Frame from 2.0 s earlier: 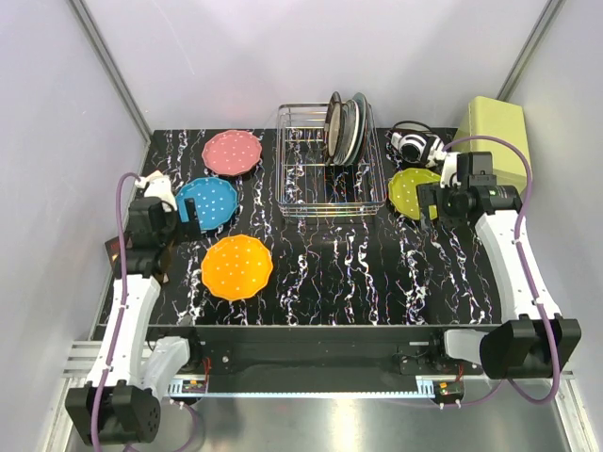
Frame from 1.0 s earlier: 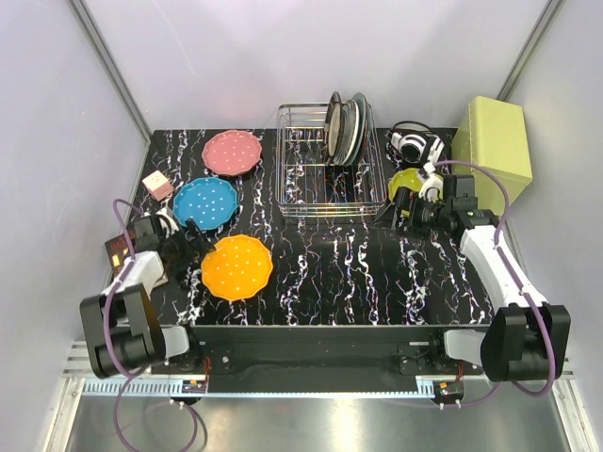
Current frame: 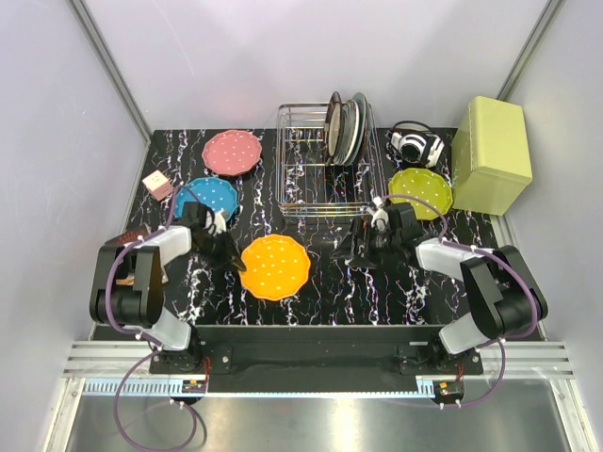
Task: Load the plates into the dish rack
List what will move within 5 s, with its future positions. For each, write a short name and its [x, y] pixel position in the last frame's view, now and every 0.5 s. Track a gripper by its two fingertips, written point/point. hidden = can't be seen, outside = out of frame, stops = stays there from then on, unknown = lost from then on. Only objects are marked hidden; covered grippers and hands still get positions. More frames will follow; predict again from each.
orange dotted plate: [274, 266] [297, 265] [303, 266] [303, 271] [291, 219] [290, 118] [311, 107] [323, 111] [323, 114] [320, 119] [318, 125]
robot's left gripper: [243, 269]/[245, 268] [265, 270]/[267, 269] [271, 271]/[273, 270] [272, 275]/[282, 274] [204, 229]/[236, 230] [189, 221]/[222, 220] [189, 229]/[221, 225] [192, 230]/[223, 227] [194, 236]/[225, 232] stops
robot's right gripper: [331, 256]/[348, 263] [317, 256]/[334, 264] [314, 259]/[329, 265] [325, 266]/[328, 266] [316, 214]/[320, 212] [311, 111]/[317, 110] [320, 105]/[325, 104] [334, 112]/[338, 112] [331, 113]/[336, 113] [326, 118]/[330, 118] [323, 122]/[328, 121]

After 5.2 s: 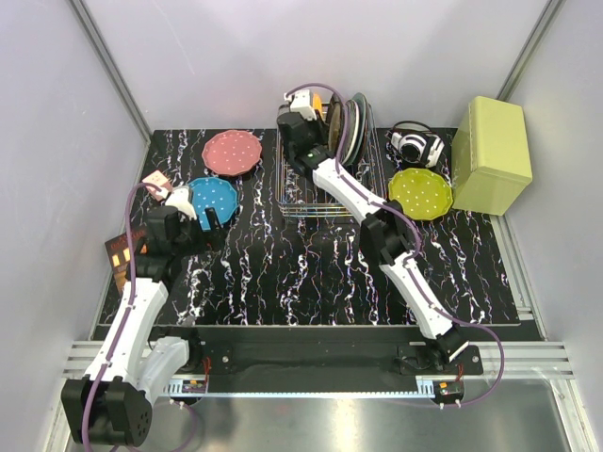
blue dotted plate: [205, 203] [205, 203] [205, 204] [205, 205] [206, 206] [216, 218] [227, 229] [227, 230] [230, 233] [233, 239] [255, 259]
robot's left gripper: [194, 236]/[224, 232] [193, 236]/[223, 232] [186, 218]/[211, 228] [201, 211]/[217, 223] [220, 222]/[233, 233] [239, 242]/[249, 254] [285, 284]/[291, 298] [223, 188]/[223, 188] [212, 202]/[212, 202] [213, 209]/[213, 209] [234, 244]/[234, 244]
robot's right gripper: [323, 128]/[327, 127] [315, 134]/[331, 132] [292, 141]/[322, 127] [294, 199]/[320, 179] [301, 212]/[327, 194] [318, 223]/[346, 212] [346, 231]/[373, 235] [351, 239]/[376, 244] [352, 236]/[377, 241] [351, 247]/[374, 256] [342, 243]/[363, 256]

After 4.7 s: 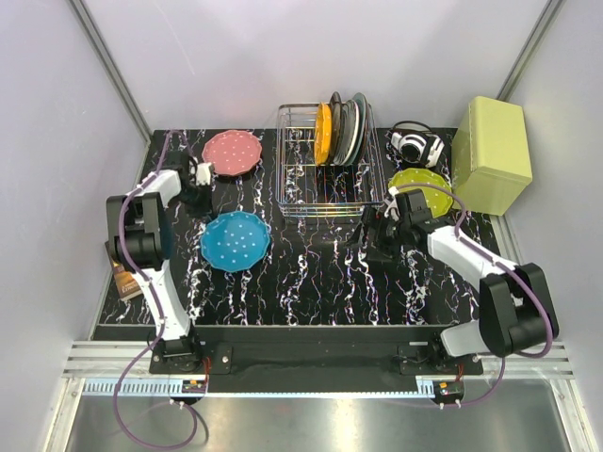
blue dotted plate: [235, 241] [267, 269] [288, 284] [296, 281] [301, 273] [298, 266] [300, 269] [301, 271] [295, 234] [291, 159] [303, 127]
robot's left gripper: [215, 221]/[215, 221] [250, 258]/[251, 258] [248, 286]/[263, 278] [268, 291]/[272, 287] [272, 286]/[274, 283] [272, 285]/[274, 283] [273, 290]/[275, 289] [274, 294]/[278, 292] [231, 232]/[247, 230] [201, 215]/[221, 216] [200, 227]/[219, 226]
robot's right gripper: [346, 246]/[368, 257] [335, 253]/[353, 266] [315, 264]/[331, 276] [302, 271]/[315, 281] [318, 275]/[332, 284] [317, 265]/[332, 276] [313, 260]/[326, 268] [319, 264]/[321, 265] [321, 242]/[326, 242] [296, 127]/[302, 126] [310, 126]/[316, 124]

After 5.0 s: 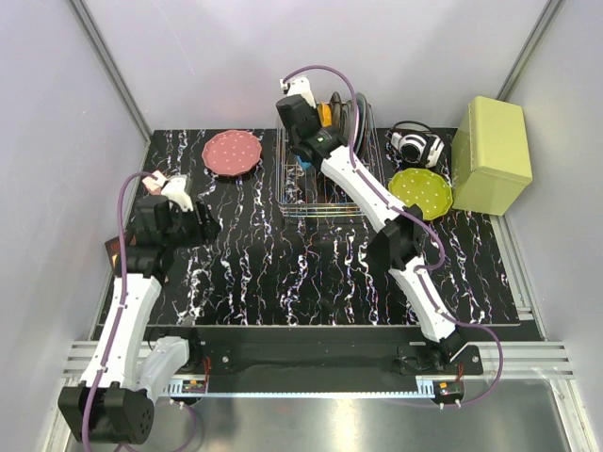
blue dotted plate: [302, 127] [304, 122] [305, 118] [306, 120] [307, 125] [311, 131] stops
pink dotted plate: [232, 153] [232, 153] [232, 153] [232, 153] [232, 153] [232, 153] [232, 153] [232, 153] [232, 153] [237, 176] [248, 228]
robot's left gripper: [200, 227]/[219, 226] [202, 233]/[221, 231] [201, 236]/[220, 233] [202, 235]/[220, 233] [197, 238]/[225, 234] [187, 232]/[218, 228] [178, 175]/[211, 175] [218, 143]/[218, 143] [233, 160]/[234, 160] [239, 186]/[239, 186] [255, 265]/[255, 265]
robot's right gripper: [310, 126]/[316, 124] [313, 102]/[319, 101] [311, 113]/[316, 112] [313, 116]/[318, 115] [311, 118]/[317, 117] [309, 130]/[315, 128] [304, 106]/[321, 103] [289, 120]/[321, 104] [295, 173]/[322, 155] [302, 178]/[330, 162] [313, 204]/[340, 187]

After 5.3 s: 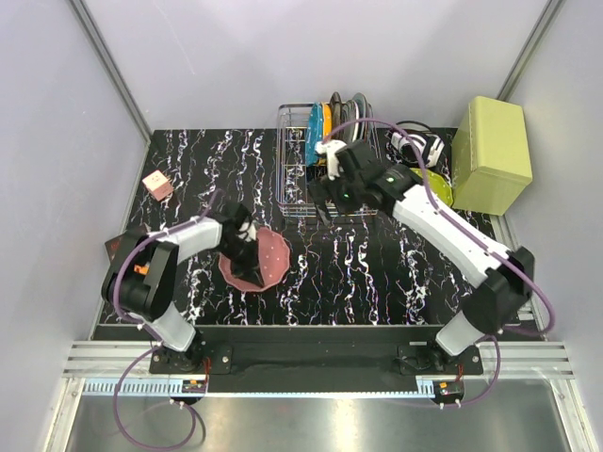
pink dotted plate: [254, 259] [260, 268] [261, 266] [266, 257] [272, 257] [281, 265] [287, 280] [289, 294] [286, 293] [286, 291] [281, 226]
robot's left gripper: [263, 285]/[263, 285] [232, 252]/[253, 243] [220, 273]/[232, 264] [237, 269]/[237, 269] [245, 272]/[245, 272] [254, 285]/[254, 285] [263, 296]/[263, 296] [257, 294]/[257, 294] [255, 291]/[255, 291] [249, 287]/[254, 285] [191, 223]/[208, 218]
robot's right gripper: [320, 216]/[348, 201] [336, 256]/[359, 261] [299, 268]/[316, 273] [281, 264]/[293, 268] [287, 262]/[296, 266] [288, 262]/[294, 264] [297, 261]/[304, 265] [303, 264]/[310, 266] [298, 274]/[305, 275] [300, 275]/[303, 275] [299, 212]/[302, 210]

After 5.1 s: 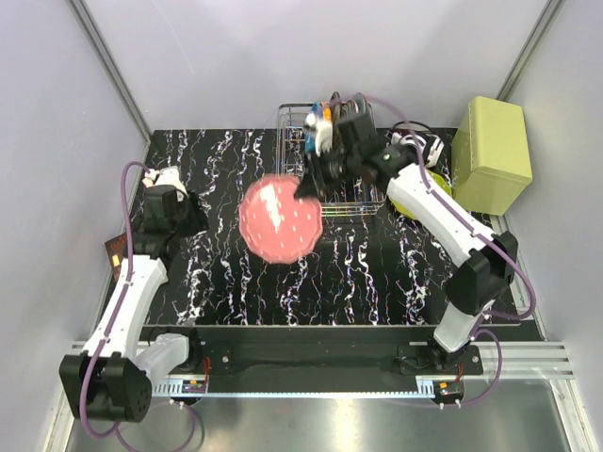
pink dotted plate: [281, 218] [279, 117] [295, 105] [298, 116] [300, 122] [300, 125] [303, 123] [303, 128] [306, 133] stops
robot's left gripper: [188, 220]/[205, 216] [186, 229]/[203, 224] [192, 239]/[208, 234] [194, 245]/[211, 239] [189, 249]/[217, 237] [190, 251]/[217, 238] [191, 251]/[218, 238] [191, 252]/[218, 239] [192, 253]/[219, 240] [200, 223]/[231, 220] [189, 223]/[220, 219]
robot's right gripper: [297, 195]/[300, 193] [297, 104]/[302, 102] [308, 88]/[313, 86] [307, 102]/[311, 101] [306, 113]/[311, 111] [305, 116]/[309, 115] [309, 115]/[314, 114] [307, 122]/[312, 121] [304, 118]/[314, 117] [326, 144]/[355, 127] [409, 234]/[416, 224]

